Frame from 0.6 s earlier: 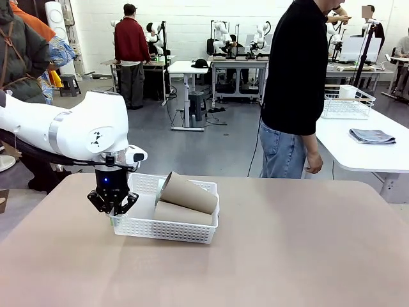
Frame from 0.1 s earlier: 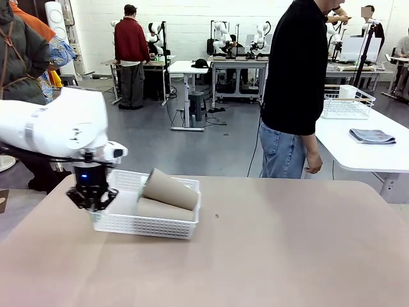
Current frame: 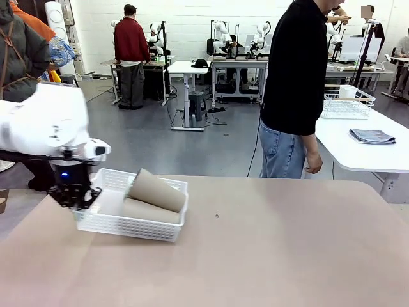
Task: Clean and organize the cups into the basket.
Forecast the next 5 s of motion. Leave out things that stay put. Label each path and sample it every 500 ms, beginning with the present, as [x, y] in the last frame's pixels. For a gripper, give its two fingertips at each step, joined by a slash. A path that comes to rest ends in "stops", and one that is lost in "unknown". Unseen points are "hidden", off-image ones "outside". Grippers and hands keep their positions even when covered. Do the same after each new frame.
white perforated plastic basket: [132, 205] [99, 209] [70, 211] [62, 207] [64, 209] [64, 210] [63, 212] [63, 215] stops
brown paper cup: [157, 191] [125, 194] [97, 195] [89, 191] [90, 192] [89, 195] [86, 196] stops
brown paper cup: [149, 214] [115, 218] [86, 220] [79, 216] [80, 217] [78, 220] [76, 221] stops
robot's left gripper: [82, 219]/[80, 219] [34, 223]/[33, 223] [13, 225]/[11, 225] [4, 223]/[2, 223] [6, 224]/[4, 224] [6, 222]/[4, 222] [9, 227]/[2, 227] [12, 227]/outside [18, 224]/outside [18, 222]/outside [10, 208]/outside

